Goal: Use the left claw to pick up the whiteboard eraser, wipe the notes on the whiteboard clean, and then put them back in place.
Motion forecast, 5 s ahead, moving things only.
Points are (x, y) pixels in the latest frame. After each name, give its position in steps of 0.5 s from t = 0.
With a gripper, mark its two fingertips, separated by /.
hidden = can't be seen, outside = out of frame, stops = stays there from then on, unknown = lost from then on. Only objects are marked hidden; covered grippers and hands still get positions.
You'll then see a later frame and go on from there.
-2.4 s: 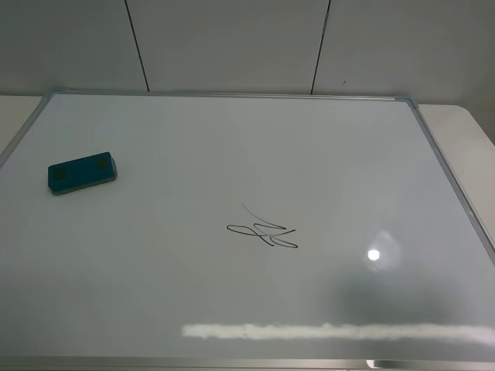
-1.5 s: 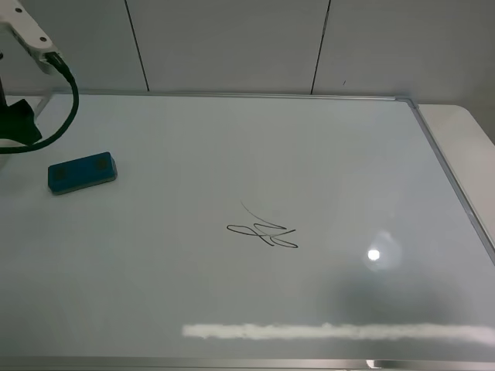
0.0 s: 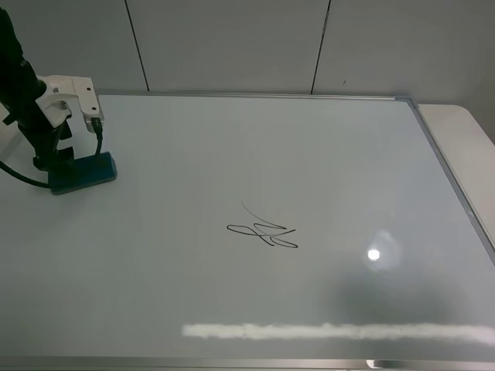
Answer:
blue whiteboard eraser: (82, 173) (82, 173) (82, 173) (82, 171) (83, 168) (96, 169) (127, 175) (157, 180) (187, 197) (210, 213) (220, 221)
black robot gripper: (70, 179)/(63, 154) (76, 187)/(68, 160) (76, 192)/(68, 165) (78, 188)/(70, 162) (81, 184)/(71, 160) (98, 183)/(84, 163) (133, 186)/(113, 172) (169, 189)/(141, 182) (199, 208)/(170, 199) (220, 227)/(192, 214) (229, 236)/(201, 221)

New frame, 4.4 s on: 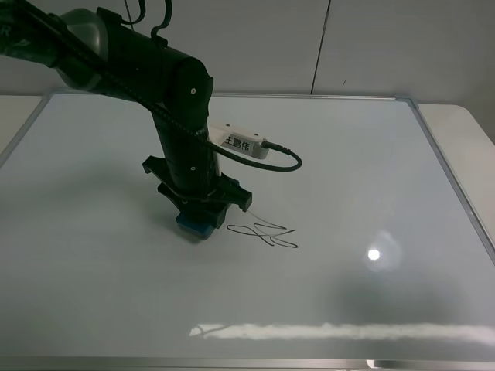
blue whiteboard eraser: (207, 210) (217, 218) (227, 226) (240, 257) (238, 247) (230, 224) (252, 226) (278, 251) (253, 223) (249, 217) (250, 216)
black robot gripper: (217, 224)/(189, 212) (226, 233)/(199, 219) (235, 243)/(208, 226) (249, 276)/(220, 256) (247, 267)/(219, 247) (239, 240)/(212, 224) (259, 244)/(233, 226) (285, 273)/(259, 252) (260, 241)/(234, 223) (255, 236)/(231, 217) (253, 234)/(232, 214)

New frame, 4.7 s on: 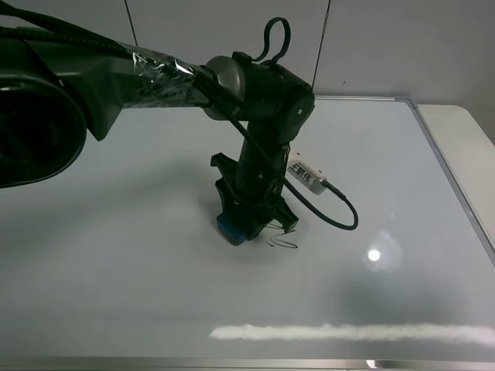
blue whiteboard eraser: (250, 216) (249, 215) (249, 213) (247, 211) (247, 212) (252, 218) (258, 223) (261, 227) (245, 229) (232, 230) (241, 238)
black robot gripper: (254, 235)/(232, 216) (252, 233)/(232, 213) (250, 232)/(231, 211) (247, 230)/(229, 209) (247, 230)/(228, 209) (253, 237)/(234, 215) (259, 243)/(239, 221) (263, 247)/(243, 225) (246, 248)/(226, 226) (233, 250)/(214, 227) (239, 259)/(221, 234)

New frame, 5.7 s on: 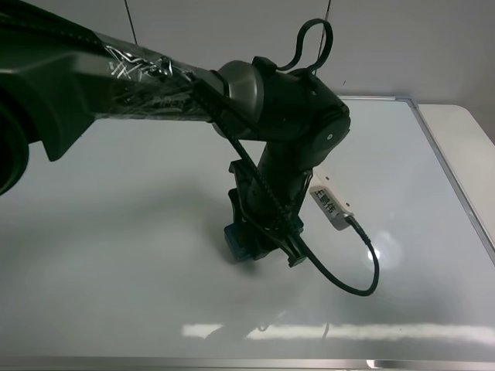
blue whiteboard eraser: (264, 233) (270, 204) (288, 198) (308, 219) (321, 229) (313, 203) (311, 199) (304, 224) (270, 230) (255, 204) (249, 169)
black robot gripper: (261, 254)/(245, 229) (268, 227)/(252, 203) (288, 218)/(271, 196) (309, 240)/(291, 217) (322, 250)/(304, 227) (314, 224)/(297, 201) (312, 220)/(295, 197) (304, 247)/(287, 223) (270, 251)/(253, 227) (256, 225)/(239, 203) (251, 190)/(232, 169)

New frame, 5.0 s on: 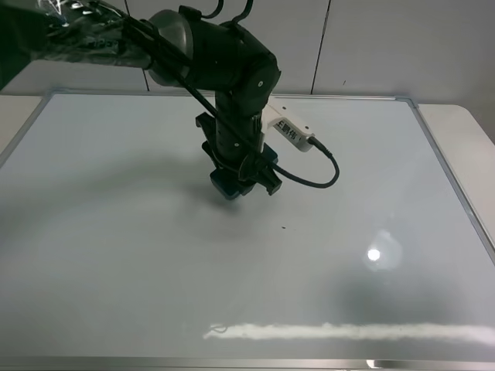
blue whiteboard eraser: (244, 170) (308, 157) (333, 185) (293, 190) (254, 196) (209, 198) (147, 188) (84, 178) (46, 174) (46, 179) (46, 182)
black robot gripper: (246, 191)/(227, 170) (311, 182)/(290, 158) (334, 208)/(316, 185) (295, 213)/(277, 192) (256, 218)/(238, 198) (214, 220)/(194, 201) (156, 206)/(131, 192) (99, 193)/(68, 182) (64, 187)/(30, 179) (64, 191)/(30, 183) (63, 195)/(29, 187)

